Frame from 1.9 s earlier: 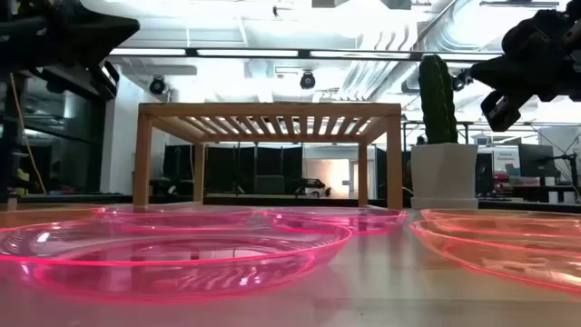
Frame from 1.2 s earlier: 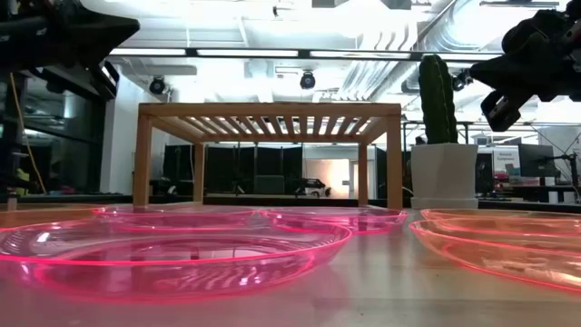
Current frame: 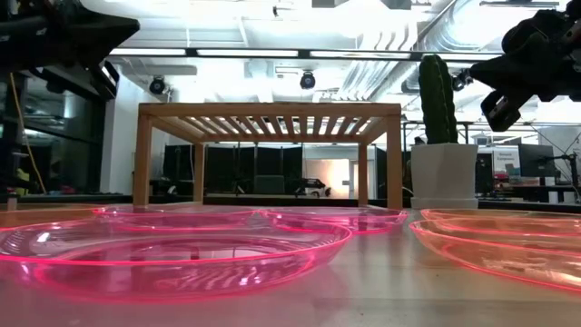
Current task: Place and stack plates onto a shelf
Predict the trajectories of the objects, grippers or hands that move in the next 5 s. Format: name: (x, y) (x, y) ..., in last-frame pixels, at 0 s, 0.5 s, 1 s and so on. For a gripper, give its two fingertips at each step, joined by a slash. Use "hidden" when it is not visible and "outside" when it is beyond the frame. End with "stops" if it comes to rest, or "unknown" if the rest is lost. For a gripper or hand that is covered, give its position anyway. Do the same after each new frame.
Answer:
robot's left gripper: (138, 26)/(138, 26) (138, 26)/(138, 26) (138, 26)/(138, 26) (138, 26)/(138, 26) (138, 26)/(138, 26) (138, 26)/(138, 26) (140, 26)/(140, 26) (145, 32)/(145, 32) (148, 45)/(148, 45) (148, 51)/(148, 51) (148, 51)/(148, 51)
robot's right gripper: (471, 75)/(471, 75) (471, 75)/(471, 75) (471, 75)/(471, 75) (471, 75)/(471, 75) (471, 75)/(471, 75) (470, 76)/(470, 76) (450, 51)/(450, 51) (436, 84)/(437, 91) (513, 177)/(523, 180) (542, 186)/(554, 189) (558, 206)/(570, 207)

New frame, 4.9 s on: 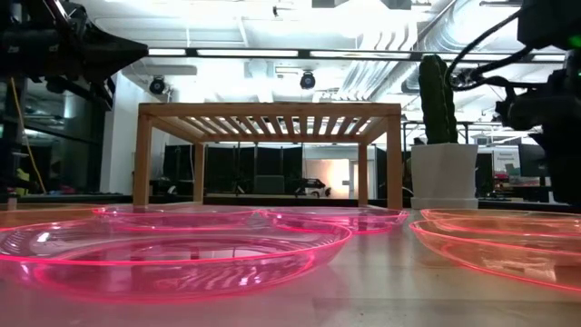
translucent orange plate: (508, 223) (508, 223) (508, 223) (508, 223) (512, 208) (519, 192) (521, 208) (519, 218) (517, 221) (516, 223) (514, 225)
robot's right gripper: (560, 203)/(572, 205) (555, 216)/(568, 217) (551, 215)/(564, 217) (550, 215)/(564, 217) (556, 228)/(570, 228) (565, 228)/(567, 228) (565, 216)/(565, 216) (551, 197)/(551, 197) (549, 187)/(549, 187) (545, 201)/(556, 204) (542, 218)/(555, 220)

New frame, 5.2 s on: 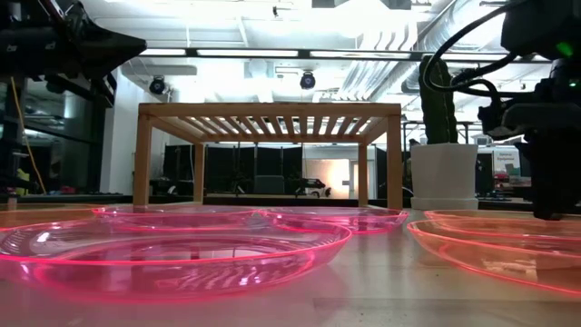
translucent orange plate: (513, 225) (514, 225) (515, 213) (496, 170) (444, 131) (372, 100) (340, 95) (336, 108) (334, 113) stops
translucent orange plate: (530, 254) (529, 256) (527, 260) (527, 266) stops
robot's right gripper: (538, 218)/(548, 221) (546, 220)/(546, 220) (541, 196)/(541, 196) (508, 135)/(508, 135) (418, 43)/(418, 43) (377, 56)/(377, 56) (369, 102)/(370, 102) (367, 98)/(375, 106) (360, 23)/(358, 47) outside/(355, 4) (363, 38)/(358, 53)

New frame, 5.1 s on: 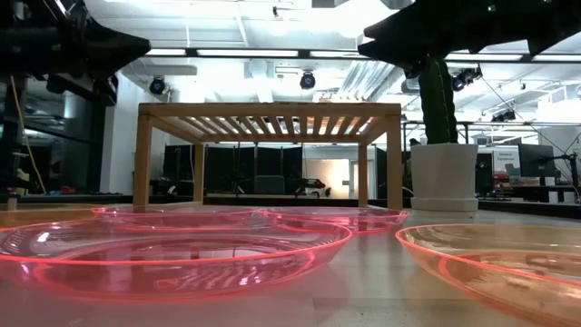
translucent orange plate: (32, 220) (32, 220) (32, 220) (32, 220) (31, 219) (31, 218) (34, 210) (55, 143) (136, 46) (277, 17) (327, 86)
robot's left gripper: (151, 48)/(150, 46) (172, 41)/(160, 21) (132, 104)/(92, 92) (51, 167)/(28, 158) (62, 215)/(51, 223) (44, 217)/(37, 226) (34, 219)/(34, 219) (23, 103)/(23, 103) outside (263, 8)/(263, 8) (309, 81)/(309, 81)
robot's right gripper: (363, 34)/(358, 50) (362, 26)/(357, 43) (363, 26)/(357, 42) (362, 25)/(357, 41) (359, 31)/(357, 46) (360, 33)/(357, 48) (360, 33)/(357, 48) (360, 33)/(357, 48) (358, 13)/(356, 29) outside outside

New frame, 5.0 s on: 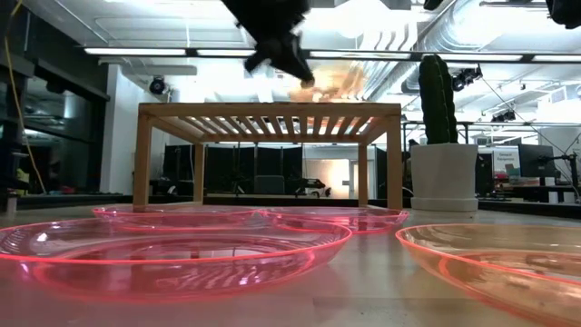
translucent orange plate: (327, 86) (336, 104) stops
robot's left gripper: (309, 81)/(309, 81) (319, 108)/(319, 108) (318, 105)/(317, 106) (323, 87)/(319, 95) (316, 69)/(314, 76) (283, 61)/(280, 62) outside (235, 12)/outside (234, 22)/(230, 11) (234, 23)/(230, 10) (231, 30)/(228, 17)
robot's right gripper: outside outside outside outside outside outside outside outside outside/(375, 8) stops

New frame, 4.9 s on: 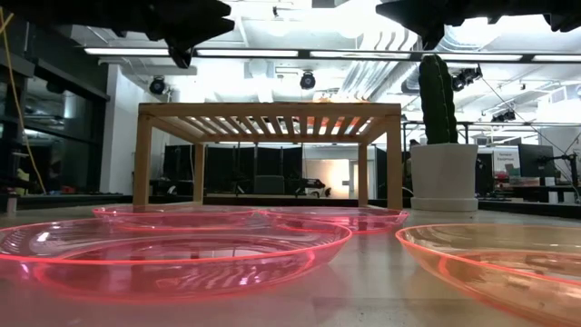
translucent pink plate: (175, 219) (175, 219) (175, 219) (175, 219) (175, 212) (174, 194) (178, 153) (217, 21) (238, 56) (236, 85) (234, 107)
robot's left gripper: (233, 24)/(230, 12) (188, 111)/(187, 97) (141, 170)/(148, 162) (131, 210)/(140, 205) (136, 219)/(145, 214) (138, 213)/(139, 213) (156, 147)/(156, 147) (204, 17)/(204, 17) (210, 64)/(210, 64) (213, 93)/(213, 93) (207, 101)/(210, 99)
robot's right gripper: outside/(376, 11) outside/(376, 13) outside/(376, 14) outside/(376, 18) outside/(376, 18) outside/(376, 18) outside/(376, 18) outside/(376, 16) (378, 2)/(374, 19) (377, 8)/(374, 26) (377, 8)/(374, 26)

